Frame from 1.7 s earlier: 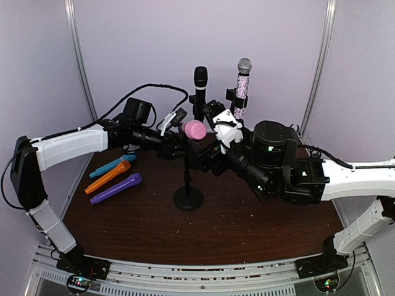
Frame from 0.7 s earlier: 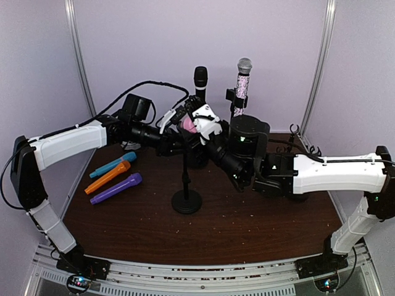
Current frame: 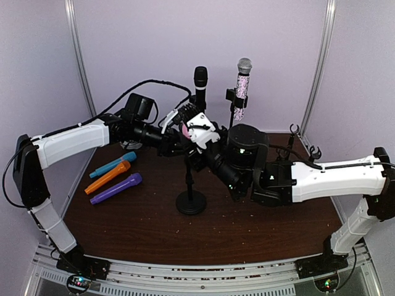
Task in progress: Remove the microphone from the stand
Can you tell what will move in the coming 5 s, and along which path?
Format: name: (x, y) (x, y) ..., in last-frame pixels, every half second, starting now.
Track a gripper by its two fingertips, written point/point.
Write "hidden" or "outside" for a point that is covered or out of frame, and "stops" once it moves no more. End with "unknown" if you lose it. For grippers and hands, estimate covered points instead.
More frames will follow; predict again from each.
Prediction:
pink microphone: (188, 128) (192, 132) (195, 136) hidden hidden (216, 128) (209, 117) (166, 119) (144, 139) (134, 146) (127, 165)
robot's left gripper: (191, 147)/(192, 150) (195, 148)/(196, 152) (197, 149)/(198, 152) (200, 150)/(200, 154) (188, 136)/(191, 139) (184, 142)/(191, 151) (151, 136)/(154, 154) (130, 138)/(129, 165) (130, 145)/(127, 166) (132, 156)/(130, 162) (118, 170)/(119, 177)
robot's right gripper: (179, 134)/(193, 124) (184, 139)/(198, 128) (186, 143)/(201, 131) (194, 150)/(209, 137) (202, 139)/(221, 124) (203, 137)/(222, 123) (203, 117)/(221, 107) (151, 128)/(168, 119) (135, 144)/(149, 138) (127, 141)/(140, 137) (158, 127)/(187, 118)

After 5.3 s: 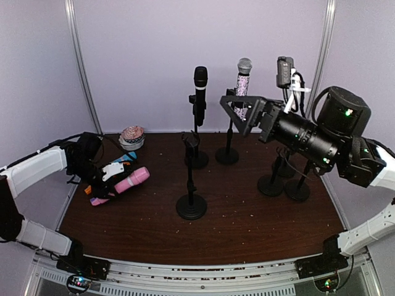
pink microphone: (122, 185) (122, 194) stops
black microphone stand: (191, 181) (191, 181) (191, 181) (191, 181) (187, 180) (188, 179) (192, 178) (193, 178) (193, 178) (194, 176) (196, 174)
robot's left gripper: (116, 190)/(118, 197) (115, 196)/(117, 202) (113, 192)/(118, 201) (111, 175)/(118, 188) (97, 169)/(108, 187) (99, 166)/(108, 184) (153, 151)/(157, 164) (184, 146)/(185, 155) (186, 150)/(187, 155) (172, 165)/(173, 170) (189, 153)/(190, 159)
robot's right gripper: (221, 100)/(244, 102) (215, 177)/(235, 178) (191, 194)/(203, 200) (185, 188)/(191, 194) (181, 186)/(183, 188) (184, 186)/(186, 188) (188, 184)/(189, 187) (189, 185)/(191, 187) (190, 187)/(192, 188) (194, 185)/(196, 185) (196, 184)/(198, 184)

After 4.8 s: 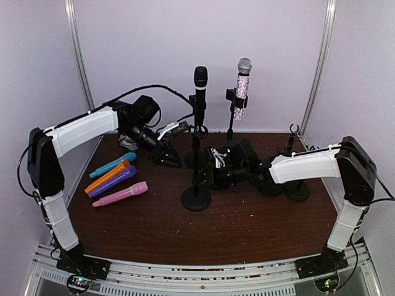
robot's left gripper: (180, 162)/(181, 167) (195, 150)/(196, 155) (195, 151)/(196, 155) (184, 153)/(185, 158) (179, 156)/(180, 160) (179, 157)/(179, 162) (181, 154)/(181, 158) (194, 156)/(194, 159) stops
robot's right gripper: (196, 184)/(198, 184) (197, 183)/(199, 184) (204, 190)/(217, 187) (208, 189)/(220, 190) (206, 173)/(212, 177) (204, 181)/(208, 183) (203, 184)/(204, 184) (201, 184)/(202, 184) (199, 186)/(201, 185) (201, 187)/(204, 186) (199, 191)/(205, 183)

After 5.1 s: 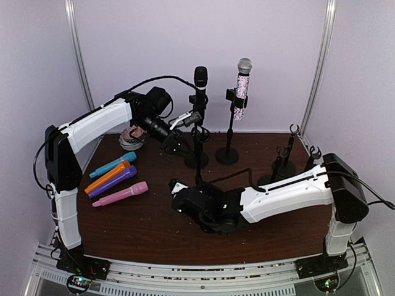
black microphone stand: (198, 176) (199, 176) (199, 176) (199, 176) (199, 176) (199, 176) (198, 176) (195, 177) (191, 178) (188, 178) (193, 175)
robot's left gripper: (192, 154)/(193, 157) (176, 153)/(177, 157) (173, 153)/(174, 157) (172, 153)/(174, 157) (176, 153)/(177, 158) (191, 158)/(192, 161) (196, 155)/(196, 158) (197, 157)/(198, 160) (190, 159)/(190, 162) (187, 163)/(189, 165) (185, 151)/(187, 155)
robot's right gripper: (199, 193)/(206, 182) (204, 187)/(223, 172) (198, 185)/(210, 190) (193, 178)/(196, 188) (195, 181)/(195, 184) (195, 183)/(196, 185) (193, 184)/(195, 186) (194, 189)/(198, 188) (203, 182)/(206, 181) (199, 190)/(202, 188) (190, 185)/(192, 185)

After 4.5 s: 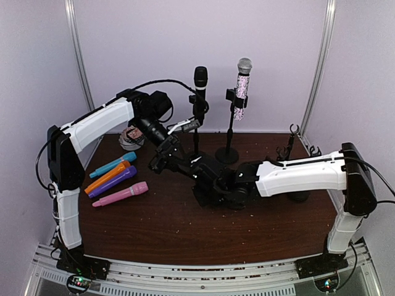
black microphone stand: (188, 178) (192, 175) (197, 172) (197, 171) (186, 176) (186, 177) (187, 180) stops
robot's left gripper: (187, 163)/(189, 165) (185, 151)/(187, 155) (166, 158)/(168, 162) (193, 144)/(193, 148) (192, 150)/(192, 154) (190, 156)/(190, 160) (187, 156)/(188, 160) (170, 163)/(170, 172) (157, 161)/(157, 168) (170, 155)/(171, 160) (176, 152)/(176, 157)
robot's right gripper: (199, 190)/(202, 188) (190, 185)/(192, 185) (198, 177)/(199, 178) (194, 177)/(194, 179) (183, 183)/(184, 184) (186, 187)/(189, 186) (187, 195)/(203, 187) (201, 178)/(215, 175) (194, 180)/(206, 179) (190, 187)/(198, 184) (191, 187)/(192, 186)

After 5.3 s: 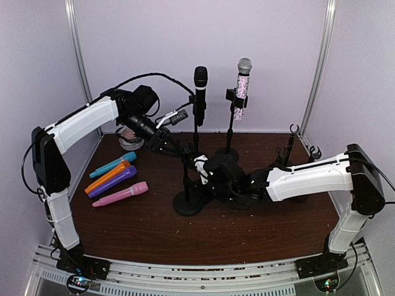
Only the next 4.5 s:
black microphone stand: (186, 183) (187, 184) (187, 184) (188, 190) (188, 191) (188, 191) (191, 189) (227, 184) (248, 183) (252, 183)
robot's left gripper: (179, 153)/(180, 157) (181, 154)/(182, 157) (181, 155)/(182, 159) (168, 153)/(169, 158) (163, 149)/(165, 155) (149, 142)/(151, 148) (149, 142)/(151, 148) (149, 142)/(151, 148) (148, 142)/(151, 148) (145, 138)/(151, 149)
robot's right gripper: (192, 187)/(194, 186) (192, 188)/(194, 186) (194, 191)/(198, 182) (197, 181)/(216, 167) (187, 177)/(210, 167) (178, 174)/(199, 164) (186, 170)/(194, 167) (225, 166)/(233, 164) (254, 165)/(262, 164) (250, 148)/(277, 145)

